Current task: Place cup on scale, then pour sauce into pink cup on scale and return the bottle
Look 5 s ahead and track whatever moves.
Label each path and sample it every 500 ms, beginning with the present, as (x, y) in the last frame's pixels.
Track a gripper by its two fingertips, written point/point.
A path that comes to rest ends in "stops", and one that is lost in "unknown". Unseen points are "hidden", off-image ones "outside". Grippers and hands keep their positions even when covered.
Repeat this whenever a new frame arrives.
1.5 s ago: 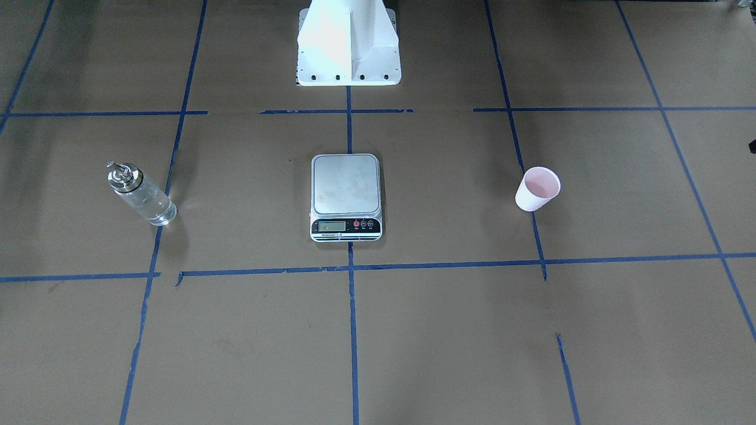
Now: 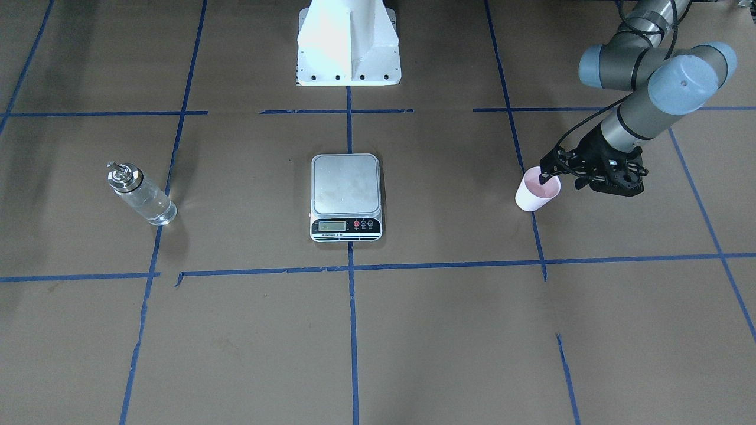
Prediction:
pink cup: (537, 189) (533, 187) (507, 184) (432, 178) (372, 178) (339, 186) (344, 185) (345, 179) (344, 173) (344, 168) (343, 167)
robot's left gripper: (575, 186)/(541, 180) (556, 184)/(538, 181) (539, 190)/(538, 190) (472, 190)/(471, 190) (380, 165)/(379, 166) (352, 178)/(351, 178) (358, 177)/(357, 177) (364, 165)/(363, 166) (360, 159)/(358, 160) (361, 156)/(353, 158) (356, 139)/(340, 141)

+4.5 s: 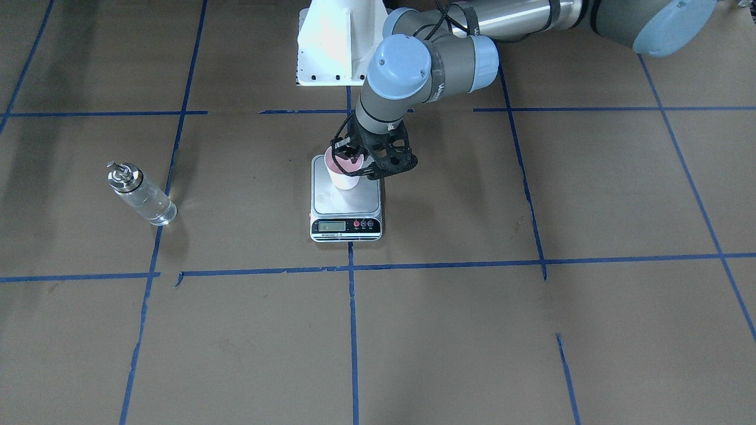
robot's left gripper: (361, 156)/(353, 158) (356, 140)/(340, 142) (382, 132)/(351, 130) (398, 135)/(365, 133) (396, 131)/(362, 128) (432, 150)/(396, 143) (497, 173)/(458, 165) (558, 187)/(505, 176) (573, 192)/(520, 183) (578, 195)/(525, 187) (580, 197)/(527, 189)
robot's right gripper: outside outside (40, 199)/(4, 218) (66, 146)/(33, 168) (135, 124)/(102, 141) (164, 142)/(127, 154) (164, 162)/(122, 171) (161, 169)/(116, 175) (158, 174)/(112, 179) (162, 178)/(117, 182) (167, 185)/(122, 189)

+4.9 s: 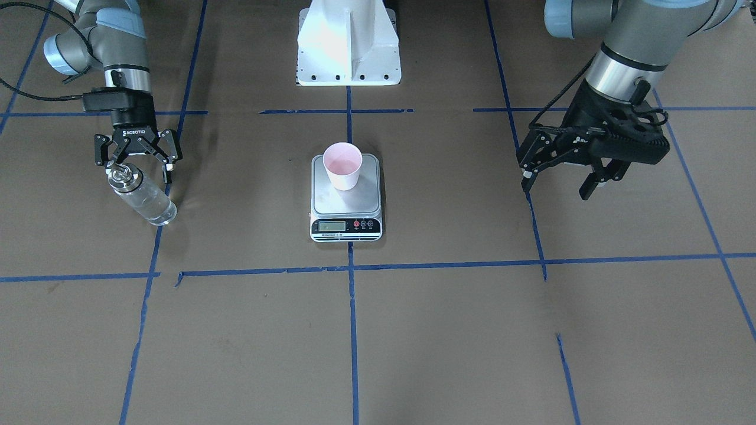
clear glass bottle with metal spout: (143, 195) (143, 195) (143, 195) (143, 195) (143, 195) (143, 195) (154, 195) (170, 196) (188, 196) (213, 196) (229, 191)
robot's right gripper: (167, 184)/(122, 188) (170, 187)/(125, 191) (174, 189)/(129, 193) (170, 192)/(124, 195) (166, 196)/(120, 199) (169, 201)/(123, 204) (164, 207)/(129, 209) (184, 209)/(149, 213) (211, 211)/(175, 214) (235, 211)/(199, 213) (252, 203)/(219, 207)

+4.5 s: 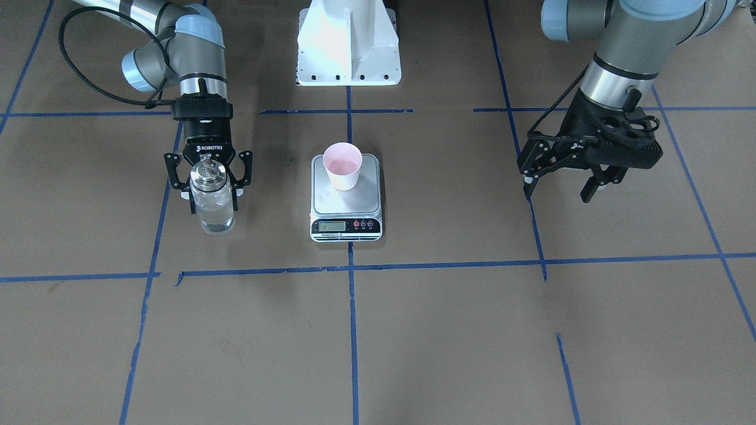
clear glass bottle with metal spout: (213, 196) (229, 191) (245, 187) (261, 182) (261, 180) (261, 178) (260, 176) (261, 175) (263, 173) (265, 171) (267, 168)
robot's right gripper: (234, 211)/(198, 214) (252, 203)/(218, 207) (258, 199)/(229, 201) (270, 195)/(251, 194) (268, 192)/(257, 188) (263, 191)/(258, 185) (260, 191)/(258, 184) (260, 190)/(263, 182) (257, 189)/(264, 181) (258, 187)/(265, 177) (268, 186)/(260, 175)

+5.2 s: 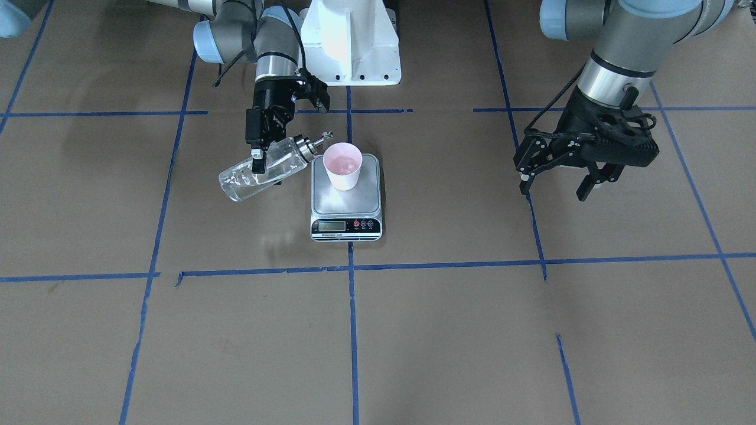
clear glass bottle with metal spout: (268, 168) (264, 167) (261, 167) (242, 168) (206, 171) (178, 174) (151, 177) (145, 176) (154, 173) (160, 170) (162, 169)
robot's left gripper: (577, 198)/(524, 191) (577, 197)/(524, 190) (575, 197)/(522, 190) (574, 196)/(521, 189) (575, 194)/(522, 186) (601, 178)/(545, 169) (609, 178)/(551, 169) stops
robot's right gripper: (274, 184)/(260, 174) (293, 175)/(267, 170) (291, 177)/(259, 175) (255, 185)/(222, 184) (223, 187)/(193, 186) (210, 189)/(180, 188) (170, 195)/(138, 190) (158, 194)/(125, 188) (171, 189)/(140, 183) (176, 187)/(145, 182) (179, 185)/(148, 180)

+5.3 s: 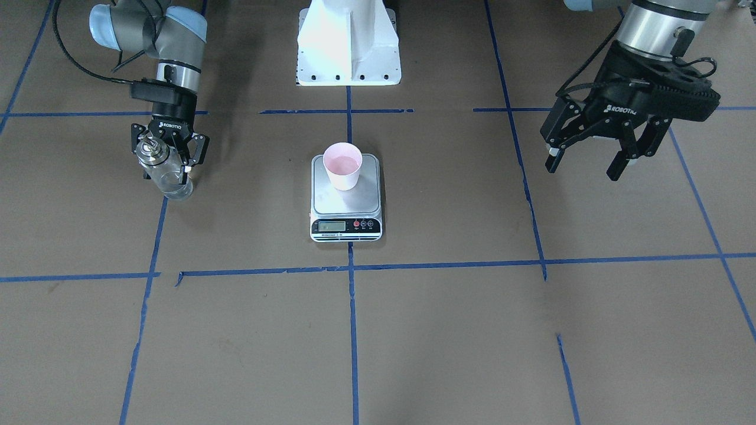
robot's left gripper: (609, 178)/(551, 170) (608, 178)/(551, 170) (609, 178)/(552, 170) (609, 179)/(552, 172) (609, 186)/(553, 180) (612, 200)/(557, 195) (620, 206)/(566, 199) (669, 205)/(615, 194) (718, 188)/(667, 177) outside/(713, 153) outside/(723, 150)
robot's right gripper: (181, 184)/(150, 179) (191, 178)/(147, 172) (196, 167)/(153, 162) (187, 149)/(144, 145) (163, 143)/(120, 138) (143, 145)/(98, 140) (107, 155)/(60, 150) (33, 178)/outside outside outside outside

